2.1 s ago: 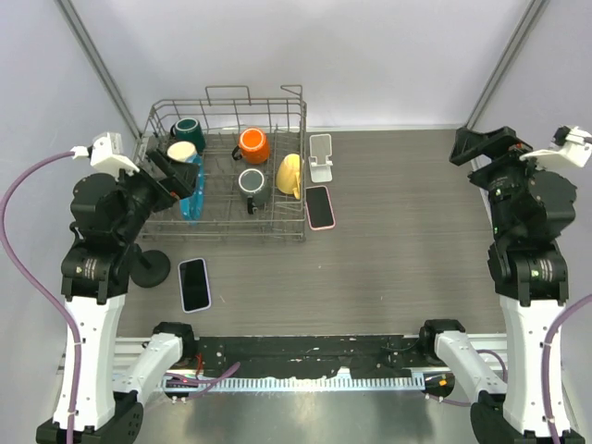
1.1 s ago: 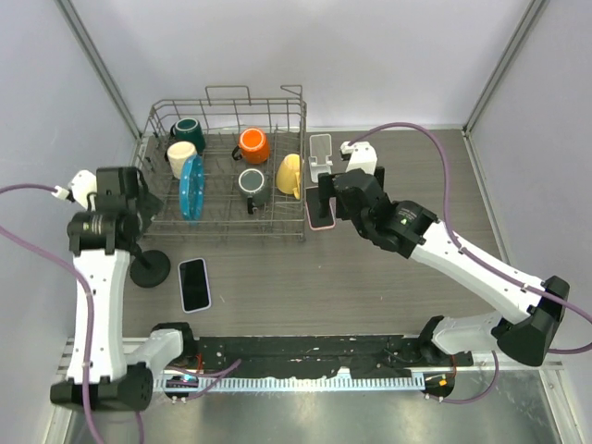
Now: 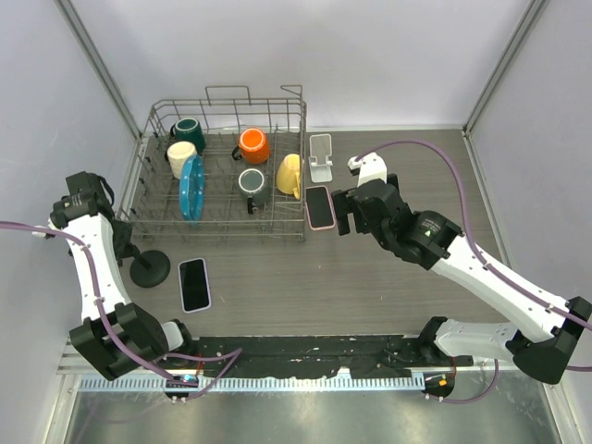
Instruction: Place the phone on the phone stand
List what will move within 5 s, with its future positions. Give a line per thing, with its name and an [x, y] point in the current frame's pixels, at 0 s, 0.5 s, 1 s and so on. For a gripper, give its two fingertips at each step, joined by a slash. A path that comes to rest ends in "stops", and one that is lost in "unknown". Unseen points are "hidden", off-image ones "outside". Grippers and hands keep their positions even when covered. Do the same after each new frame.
black round-base phone stand: [143, 262] [142, 266] [134, 269] [139, 245] [155, 243] [157, 246] [167, 252] [201, 264] [244, 277] [267, 283] [271, 281]
robot's left gripper: [119, 265]/[125, 247] [122, 253]/[122, 251] [107, 254]/[107, 252] [121, 240]/[121, 237] [149, 236]/[150, 234] [128, 233]/[130, 231] [139, 240]/[140, 237] [156, 252]/[158, 251] [207, 255]/[209, 254] [249, 264]/[251, 264] [243, 256]/[275, 249]
robot's right gripper: [342, 214]/[377, 203] [343, 216]/[378, 205] [339, 219]/[373, 207] [336, 220]/[370, 208] [334, 220]/[368, 210] [329, 222]/[362, 212] [325, 221]/[358, 210] [325, 221]/[358, 211] [322, 243]/[353, 231] [292, 277]/[320, 257] [273, 301]/[299, 277]

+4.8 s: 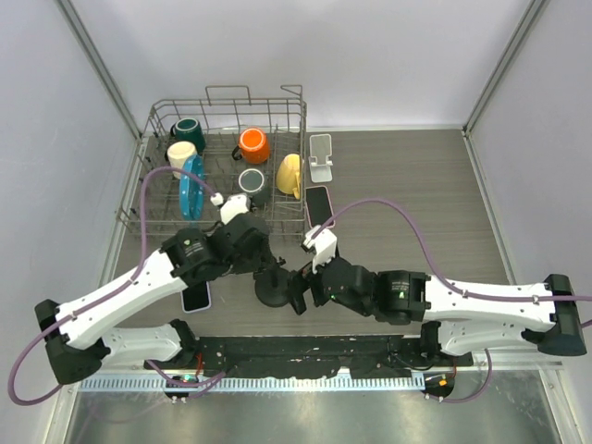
black round-base phone stand: [271, 281] [271, 280] [271, 280] [274, 280] [300, 283] [313, 290] [315, 290] [309, 287] [301, 283] [300, 280] [305, 272]
robot's left gripper: [250, 260]/[271, 256] [212, 251]/[240, 240] [181, 255]/[204, 242] [184, 254]/[210, 243] [212, 256]/[242, 249] [286, 270]/[314, 272] [300, 278]/[323, 273] [300, 276]/[311, 272] [288, 273]/[296, 268] [288, 267]/[294, 262] [277, 278]/[294, 266]
robot's right gripper: [283, 291]/[310, 269] [252, 300]/[282, 279] [244, 276]/[269, 264] [253, 273]/[262, 268] [302, 278]/[310, 270] [316, 291]/[322, 281] [314, 289]/[319, 280] [315, 288]/[320, 279] [303, 281]/[308, 272] [303, 274]/[309, 266] [308, 274]/[327, 256]

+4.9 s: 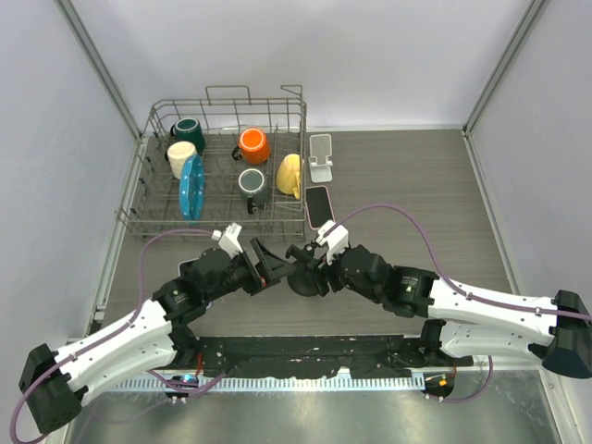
black round-base phone stand: [305, 272] [305, 272] [306, 272] [308, 269] [310, 267] [311, 266] [312, 265] [315, 263] [317, 262] [305, 269] [300, 272]
robot's left gripper: [279, 277]/[295, 266] [266, 265]/[288, 256] [285, 251]/[302, 245] [295, 262]/[300, 258] [295, 268]/[302, 263] [297, 270]/[310, 260] [309, 261]/[314, 256] [314, 257]/[319, 252] [315, 255]/[319, 251] [305, 262]/[312, 258] [301, 271]/[307, 268]
robot's right gripper: [308, 273]/[325, 256] [308, 274]/[329, 256] [309, 273]/[330, 257] [316, 267]/[335, 253] [322, 259]/[340, 246] [321, 258]/[341, 245] [326, 252]/[348, 243] [326, 255]/[347, 247] stops

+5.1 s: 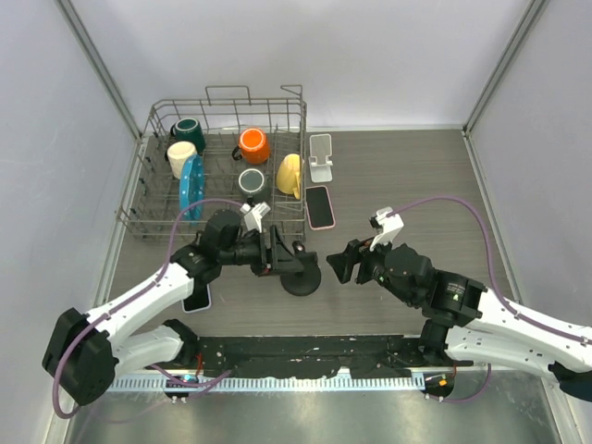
phone in lavender case: [194, 285] [194, 285] [194, 285] [194, 285] [202, 283] [205, 284] [205, 284] [204, 285] [203, 285] [206, 286] [216, 284]
robot's left gripper: [291, 270]/[303, 266] [219, 244]/[250, 238] [173, 283]/[198, 257] [168, 303]/[182, 272] [200, 300]/[211, 270] [206, 304]/[220, 274] [204, 303]/[219, 274] [202, 303]/[219, 277] [204, 301]/[217, 280] [208, 306]/[221, 284] [218, 302]/[230, 280]
robot's right gripper: [328, 257]/[349, 249] [331, 259]/[351, 251] [338, 259]/[358, 251] [348, 261]/[367, 253] [346, 260]/[366, 252] [338, 261]/[359, 253] [337, 261]/[357, 253] [337, 262]/[357, 254] [333, 259]/[354, 250] [323, 268]/[344, 257] [315, 270]/[335, 260]

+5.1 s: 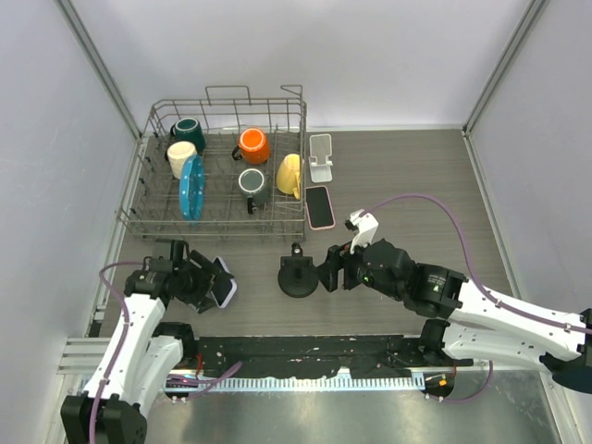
phone in lavender case: [219, 283] [225, 284] [231, 284] [235, 285] [235, 284] [235, 283] [252, 296] [284, 319] [310, 325] [316, 341] [310, 336]
robot's left gripper: [218, 300]/[230, 277] [223, 299]/[234, 276] [227, 302]/[237, 279] [229, 303]/[239, 279] [230, 303]/[239, 280] [235, 291]/[240, 275] [205, 242]/[220, 234] [237, 261]/[250, 259] [284, 304]/[295, 317] [310, 334]/[312, 340] [307, 333]/[308, 336]
robot's right gripper: [314, 270]/[334, 260] [280, 282]/[300, 268] [231, 305]/[256, 294] [223, 296]/[248, 289] [228, 293]/[243, 289] [236, 286]/[239, 285] [250, 294]/[253, 291] [301, 319]/[302, 315] [318, 325]/[319, 320] [324, 333]/[325, 328] [313, 332]/[318, 316]

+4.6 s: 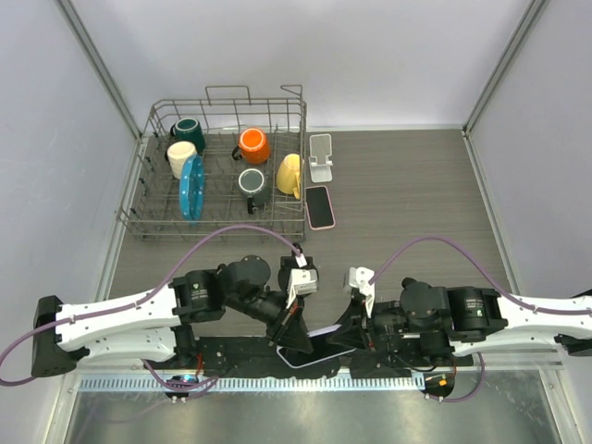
phone in lavender case: [315, 346] [308, 332] [302, 322] [307, 322] [309, 321] [334, 304] [350, 292] [338, 294] [322, 295] [305, 300] [293, 294]
robot's left gripper: [312, 344]/[312, 346] [304, 320]/[305, 323] [299, 319]/[300, 322] [304, 320]/[304, 322] [306, 319]/[306, 321] [267, 266]/[286, 278] [269, 264]/[290, 275] [275, 259]/[293, 268] [277, 260]/[284, 264] [277, 261]/[278, 261] [284, 272]/[284, 273]
robot's right gripper: [325, 337]/[326, 332] [304, 329]/[315, 302] [302, 322]/[309, 301] [310, 315]/[310, 304] [308, 313]/[308, 309] [330, 291]/[332, 289] [352, 282]/[355, 279] [332, 285]/[336, 282] [306, 294]/[309, 290] [298, 297]/[298, 292] [280, 288]/[279, 283]

